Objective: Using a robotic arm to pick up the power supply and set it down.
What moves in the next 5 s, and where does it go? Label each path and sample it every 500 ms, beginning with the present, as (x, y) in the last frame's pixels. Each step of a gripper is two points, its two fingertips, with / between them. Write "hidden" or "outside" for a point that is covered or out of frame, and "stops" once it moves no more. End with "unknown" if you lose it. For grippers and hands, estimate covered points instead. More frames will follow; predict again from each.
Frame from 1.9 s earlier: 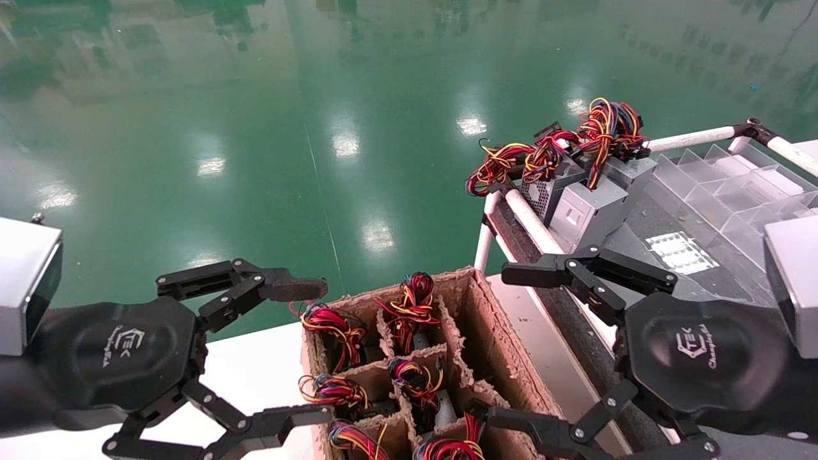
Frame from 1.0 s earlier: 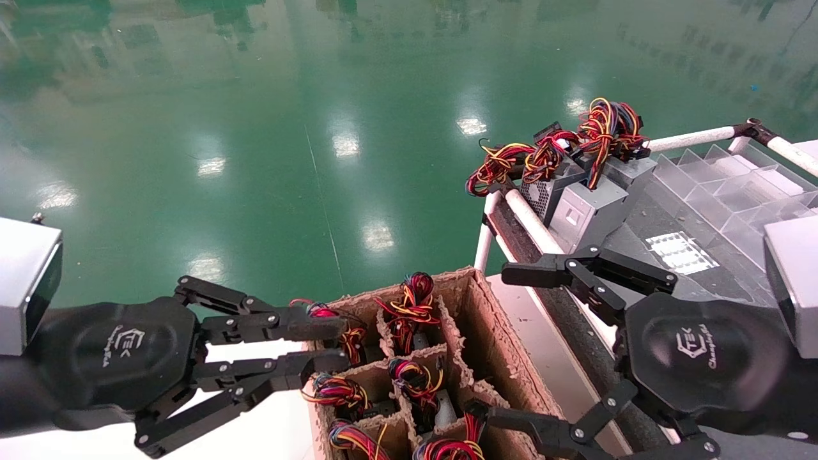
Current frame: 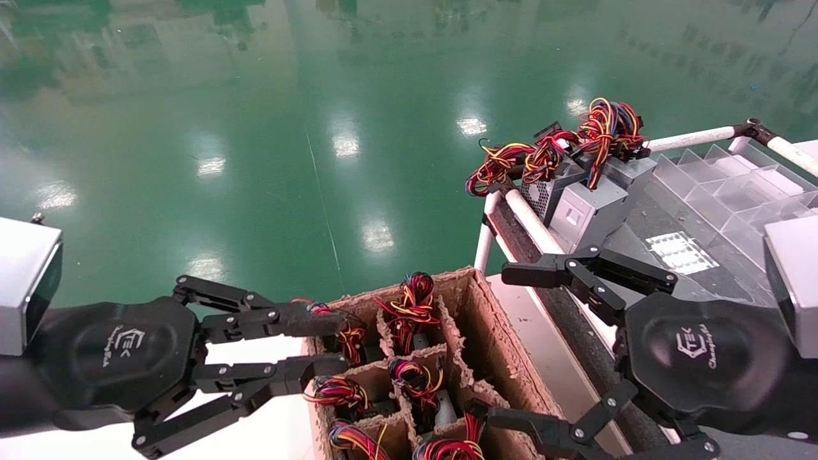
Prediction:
grey power supply with coloured cables: (455, 448) (455, 448) (455, 448) (455, 448) (452, 448) (450, 448) (449, 445) (485, 381) (590, 273) (709, 224) (721, 236)
robot's left gripper: (332, 311)/(332, 292) (326, 337)/(327, 271) (311, 365)/(315, 252) (303, 376)/(309, 245) stops
robot's right gripper: (497, 419)/(502, 308) (500, 428)/(508, 335) outside/(498, 407) outside/(472, 421) outside/(449, 425) outside/(442, 440) (442, 441)/(443, 436) (471, 340)/(472, 335) (618, 159)/(620, 155) (757, 138)/(761, 135) (753, 159)/(756, 157)

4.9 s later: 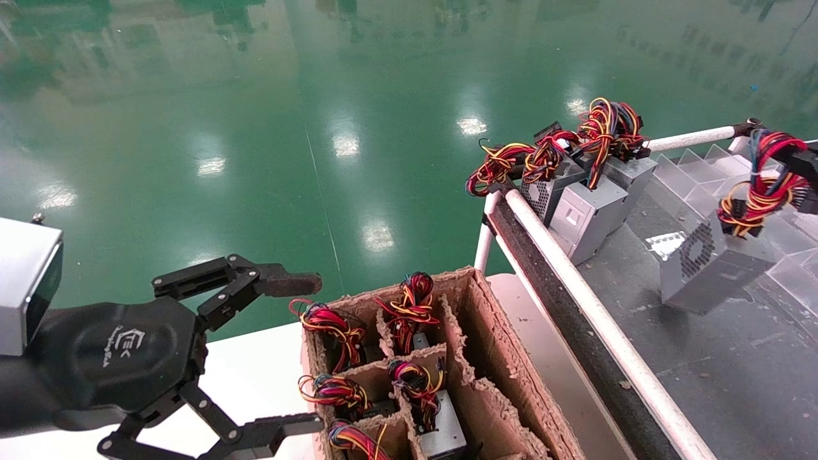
grey power supply with coloured cables: (727, 243) (698, 210) (691, 180) (680, 179) (668, 177) (671, 174) (681, 187) (653, 215) (636, 228) (651, 246) (623, 240)
robot's right gripper: (760, 161)/(763, 159) (735, 128)/(738, 126) (723, 107)/(726, 105) (694, 106)/(697, 104) (678, 98)/(681, 96) (699, 97)/(702, 95) (713, 105)/(717, 104) (673, 137)/(676, 135) (654, 152)/(656, 150) (673, 173)/(675, 170) (637, 173)/(639, 170)

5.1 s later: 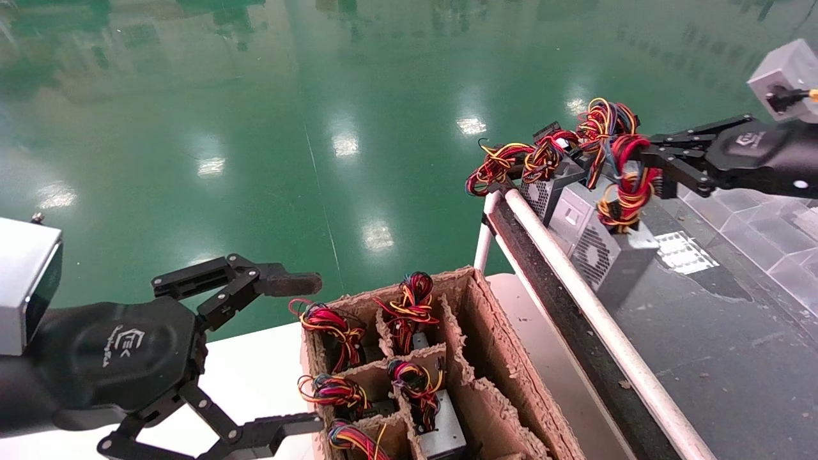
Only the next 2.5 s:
robot's right gripper: (629, 169)/(631, 167) (611, 170)/(613, 167) (612, 176)/(616, 170) (626, 174)/(640, 152) (648, 115)/(681, 76) (631, 139)/(667, 89)

